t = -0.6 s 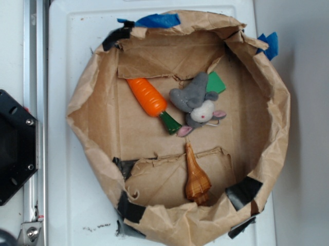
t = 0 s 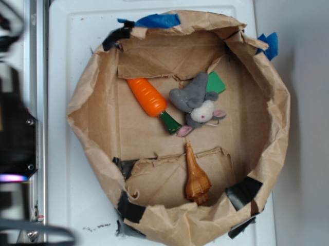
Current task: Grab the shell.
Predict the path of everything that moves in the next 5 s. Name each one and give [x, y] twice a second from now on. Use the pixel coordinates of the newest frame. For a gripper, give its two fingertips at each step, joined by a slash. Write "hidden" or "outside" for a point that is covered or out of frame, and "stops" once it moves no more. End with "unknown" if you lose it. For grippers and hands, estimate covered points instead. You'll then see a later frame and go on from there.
robot gripper: outside outside [107, 149]/[152, 156] [127, 127]/[167, 137] [160, 96]/[193, 109] [172, 131]/[202, 144] [183, 167]/[211, 179] [181, 172]/[208, 183] [183, 176]/[207, 186] [180, 179]/[203, 189] [153, 166]/[178, 174]

